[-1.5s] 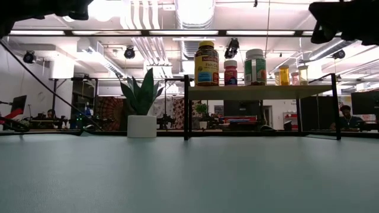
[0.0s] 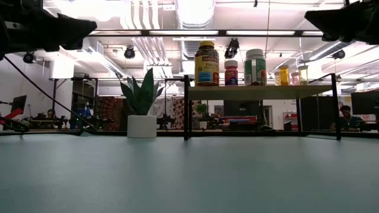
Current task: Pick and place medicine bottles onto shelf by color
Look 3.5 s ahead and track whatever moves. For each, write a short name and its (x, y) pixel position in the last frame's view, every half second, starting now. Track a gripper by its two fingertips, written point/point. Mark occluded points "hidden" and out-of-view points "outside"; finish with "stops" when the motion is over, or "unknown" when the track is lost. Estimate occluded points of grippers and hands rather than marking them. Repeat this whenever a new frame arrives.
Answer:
robot's left gripper: (95, 26)/(91, 26) (99, 51)/(94, 52) (97, 90)/(92, 92) (87, 129)/(81, 133) (80, 148)/(73, 152) (93, 128)/(87, 132) (95, 125)/(89, 129) (95, 125)/(89, 129)

